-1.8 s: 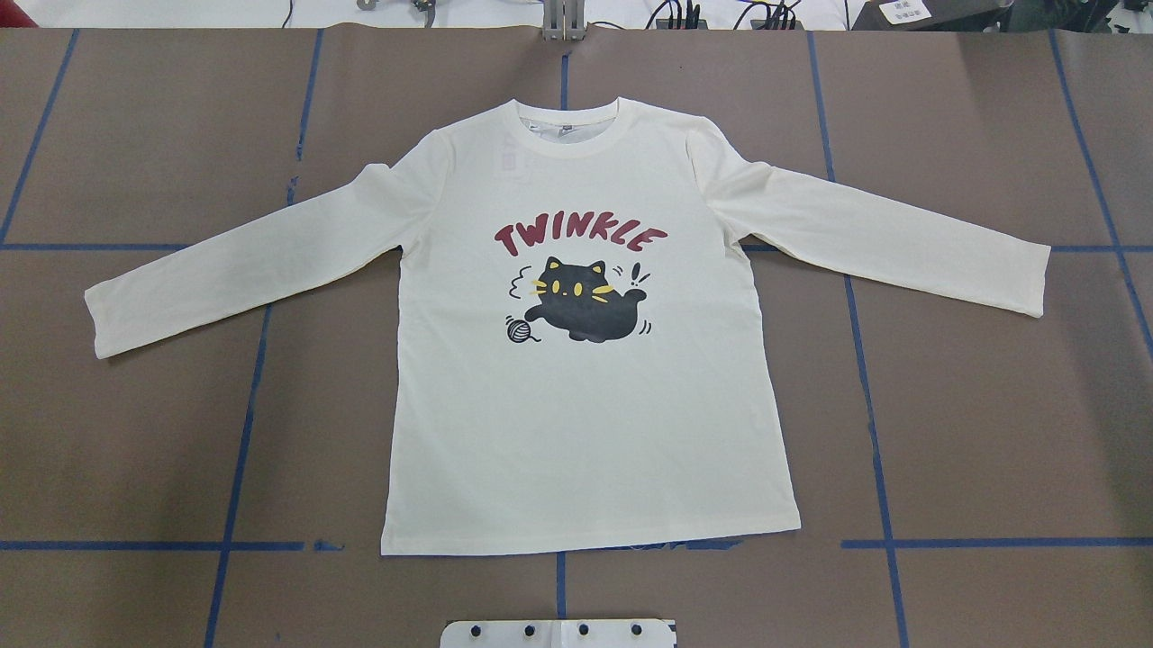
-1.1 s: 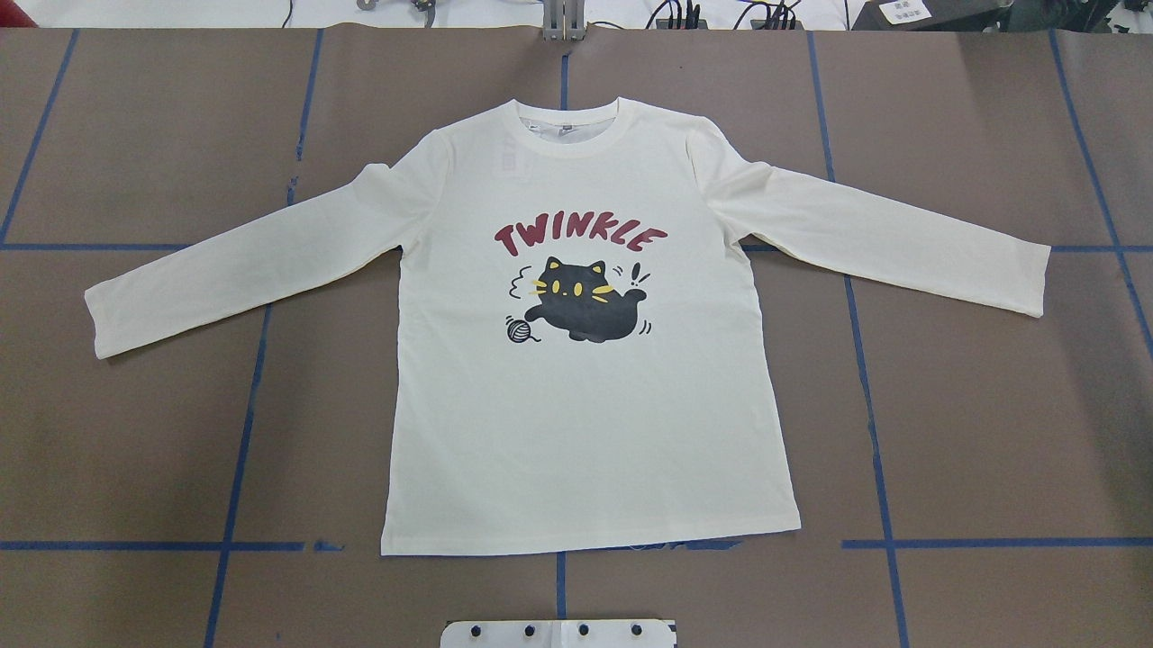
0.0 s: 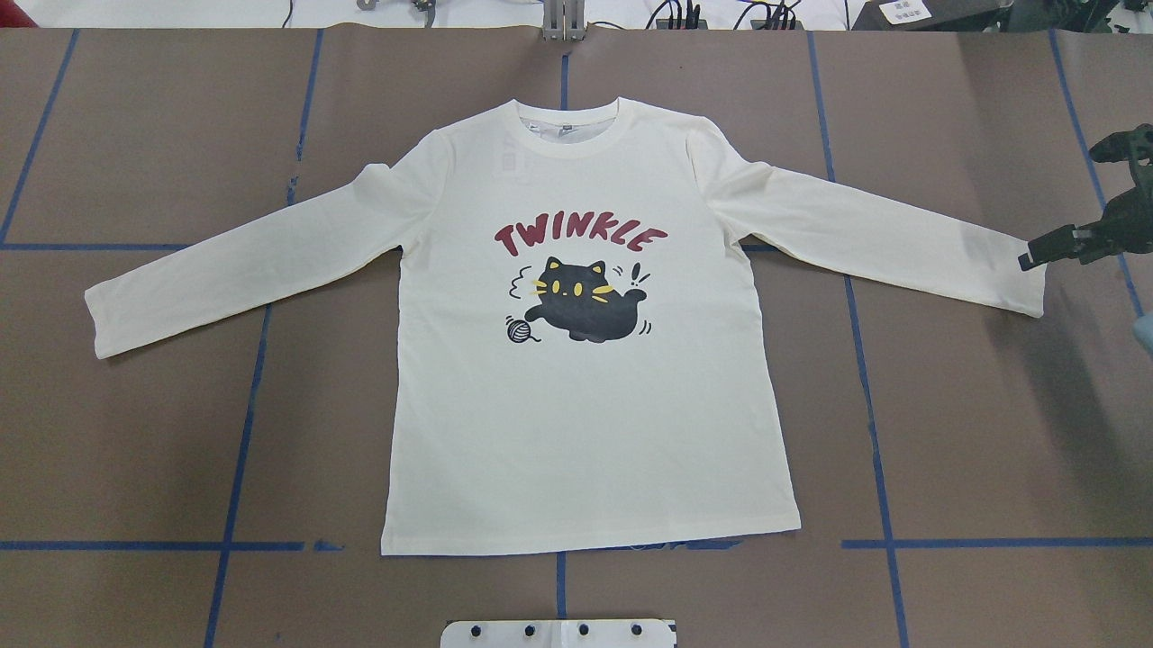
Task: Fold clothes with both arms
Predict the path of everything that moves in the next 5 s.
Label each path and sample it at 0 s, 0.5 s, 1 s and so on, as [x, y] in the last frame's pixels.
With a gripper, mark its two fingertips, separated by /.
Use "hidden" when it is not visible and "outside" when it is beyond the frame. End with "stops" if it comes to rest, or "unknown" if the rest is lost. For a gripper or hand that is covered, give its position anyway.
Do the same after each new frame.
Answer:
white long-sleeve cat shirt: [573, 320] [573, 320] [573, 320] [573, 320] [573, 320] [566, 319] [552, 318] [536, 318] [533, 328] stops
robot's right gripper: [1024, 264]/[1079, 258] [1007, 276]/[1063, 268] [1012, 283]/[1065, 276] [1021, 281]/[1036, 279] [1013, 263]/[1014, 263] [926, 194]/[927, 195] [772, 83]/[773, 84] [528, 57]/[529, 58] [472, 140]/[473, 140] [407, 167]/[427, 170] [368, 165]/[434, 176]

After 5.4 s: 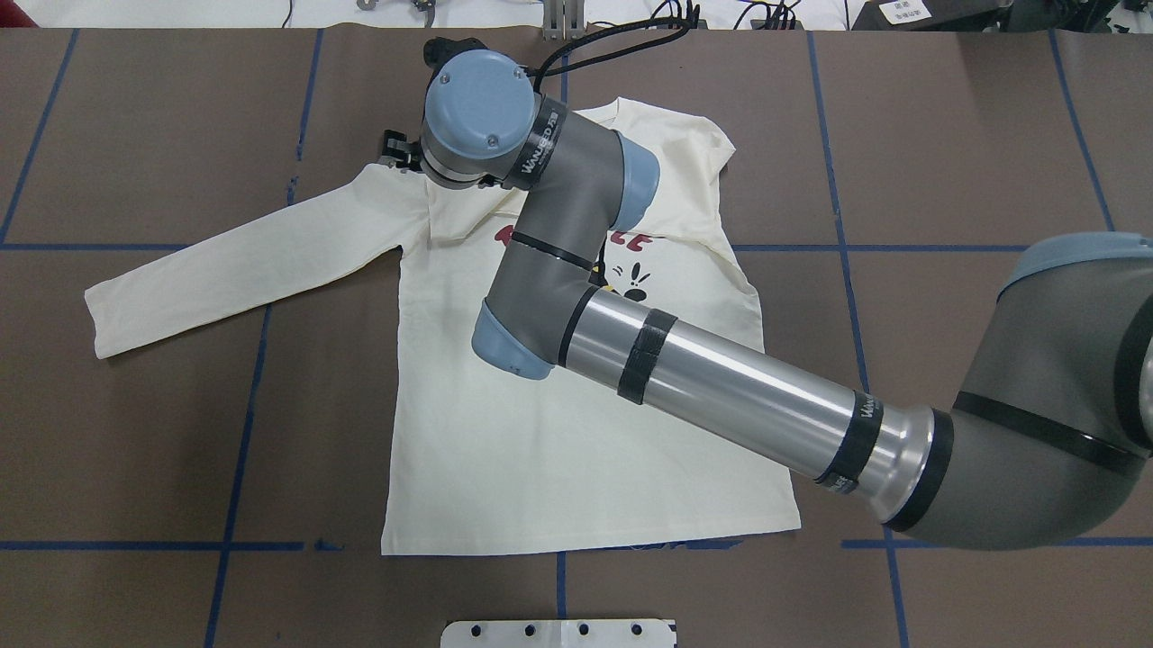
robot's left gripper: outside outside/[5, 241] [18, 309]/[85, 292] [47, 315]/[114, 299] [58, 312]/[124, 297] [69, 310]/[130, 297] [82, 310]/[118, 302] [90, 308]/[118, 302] [95, 307]/[116, 303] [73, 313]/[126, 301] [59, 317]/[124, 303]
robot's right gripper: [412, 166]/[482, 180] [590, 158]/[660, 166] [793, 153]/[863, 152] [855, 156]/[924, 155] [858, 157]/[927, 157] [859, 154]/[928, 154] stops

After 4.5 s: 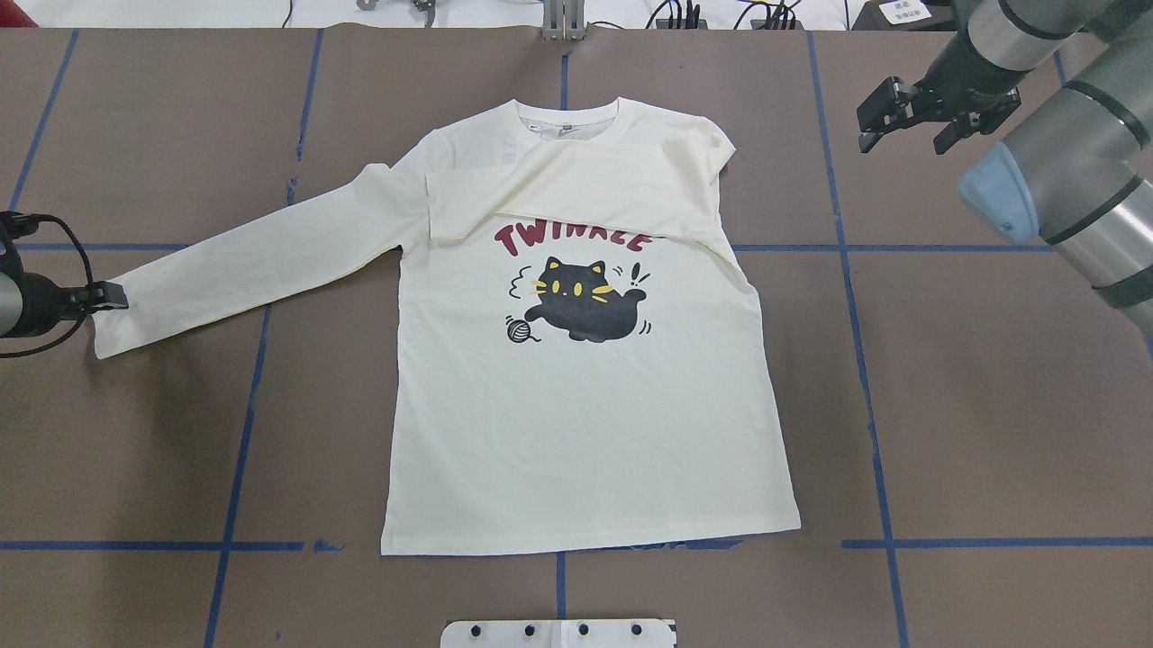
white long-sleeve cat shirt: [533, 328] [533, 328] [533, 328] [531, 329] [531, 329] [543, 330] [559, 331] [575, 333] stops
robot's left gripper: [70, 313]/[126, 301] [59, 318]/[124, 303] [71, 315]/[122, 304] [95, 310]/[113, 306] [120, 302]/[122, 301] [210, 243]/[212, 242] [373, 148]/[375, 147] [561, 72]/[563, 71] [625, 113]/[627, 112] [691, 171]/[697, 168] [677, 185]/[727, 168]
robot's right gripper: [864, 148]/[932, 149] [863, 148]/[932, 149] [865, 147]/[934, 148] [867, 145]/[936, 146] [871, 144]/[940, 146] [916, 165]/[986, 168] [1011, 193]/[1084, 195] [1052, 203]/[1126, 204] stops

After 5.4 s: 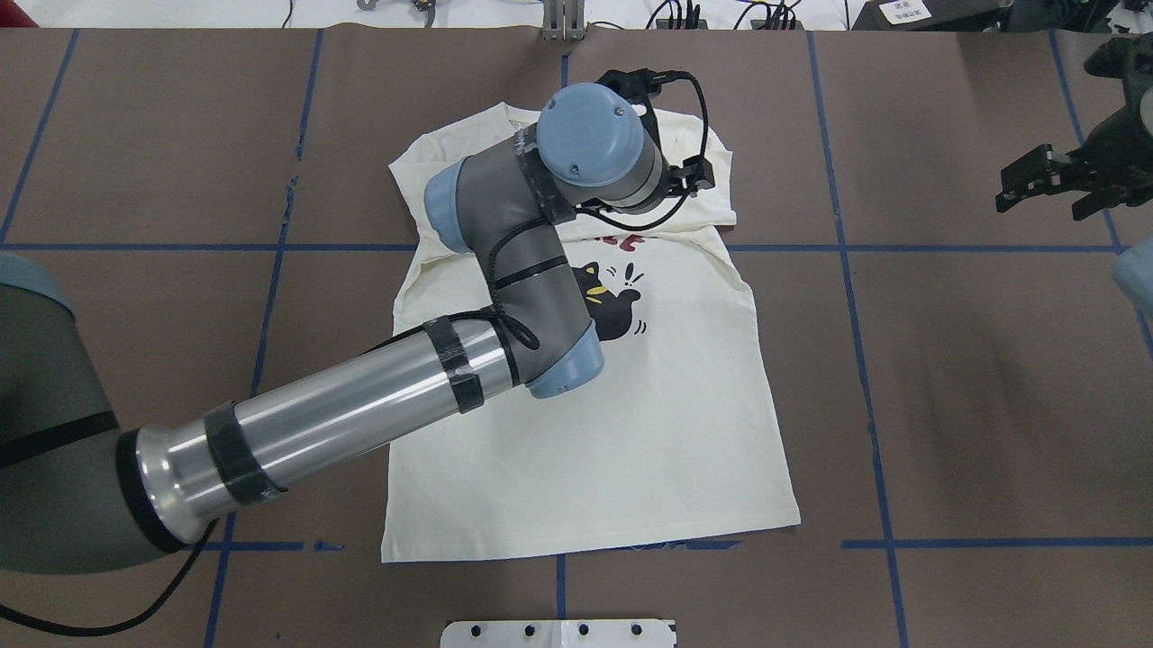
robot's left gripper: [622, 204]/[688, 190] [493, 260]/[558, 260] [386, 283]/[454, 297] [375, 287]/[444, 303] [375, 285]/[444, 300] [375, 284]/[445, 300] [375, 284]/[445, 300] [375, 283]/[445, 299] [375, 284]/[444, 299] [387, 366]/[458, 361] [404, 504]/[473, 486]
robot's right gripper: [1003, 206]/[1074, 212] [900, 290]/[970, 304] [818, 411]/[885, 425] [784, 477]/[852, 483] [751, 491]/[821, 496] [752, 493]/[822, 498] [757, 497]/[821, 502] [775, 503]/[798, 504] [788, 504]/[789, 504] [776, 498]/[778, 499] [772, 489]/[773, 489]

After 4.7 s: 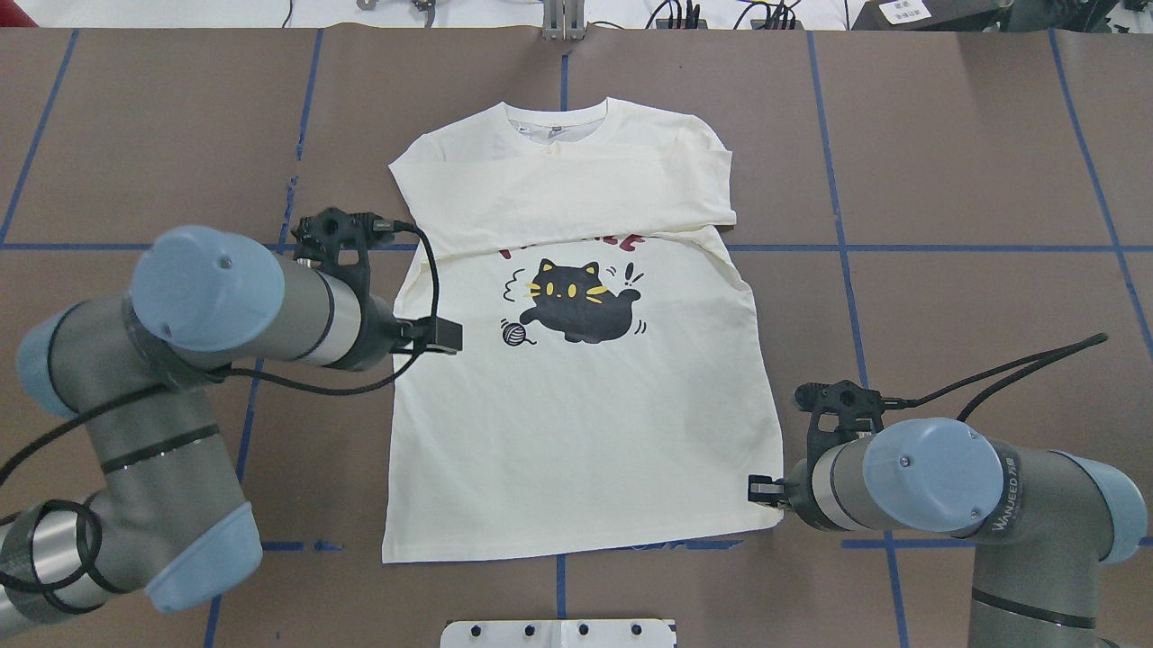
white long-sleeve cat shirt: [576, 337] [576, 337] [576, 337] [576, 337] [576, 337] [576, 337] [576, 337] [578, 344] [583, 380] [589, 416] [593, 418]
robot's left gripper: [404, 424]/[474, 412] [391, 519]/[459, 500] [364, 525]/[429, 507] [362, 544]/[423, 528] [372, 550]/[421, 538] [391, 549]/[412, 544] [399, 546]/[402, 545] [398, 543]/[400, 542] [381, 569]/[384, 568] [363, 638]/[366, 638] [374, 578]/[377, 578]
robot's right gripper: [773, 495]/[775, 496] [770, 487]/[771, 487] [766, 483]/[768, 483] [767, 479]/[768, 479] [768, 476]/[770, 476] [771, 473]/[773, 473] [771, 473]/[773, 473] [791, 480]/[793, 481] [832, 537]/[834, 538] [848, 603]/[850, 603] [807, 505]/[809, 506]

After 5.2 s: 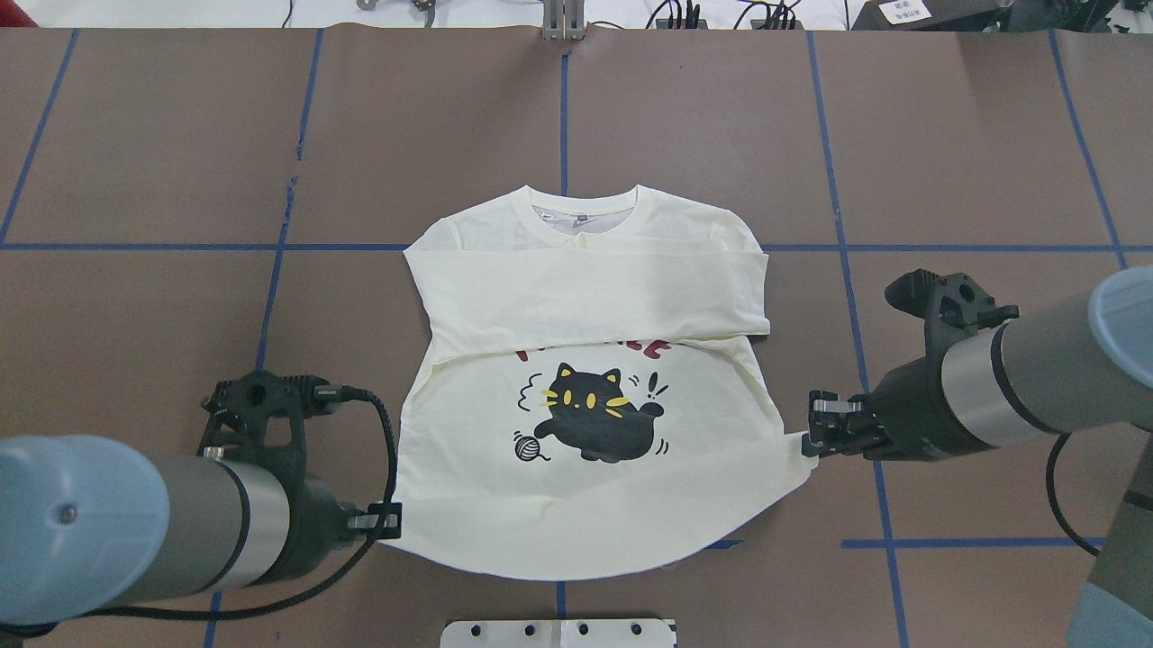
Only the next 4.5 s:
white long-sleeve cat shirt: [593, 391] [591, 344] [591, 327] [589, 313] stops
robot's left gripper: [372, 508]/[374, 507] [352, 377]/[354, 376] [384, 292]/[386, 292] [369, 246]/[371, 245] [392, 230]/[394, 230] [407, 225]/[409, 225] [391, 221]/[426, 217] [374, 210]/[441, 201] stops
robot's right gripper: [806, 439]/[808, 439] [800, 330]/[802, 331] [795, 251]/[797, 252] [780, 217]/[782, 217] [766, 199]/[767, 199] [755, 192]/[756, 192] [743, 187]/[771, 200] [744, 260]/[804, 286] [743, 342]/[805, 366] [739, 368]/[799, 389]

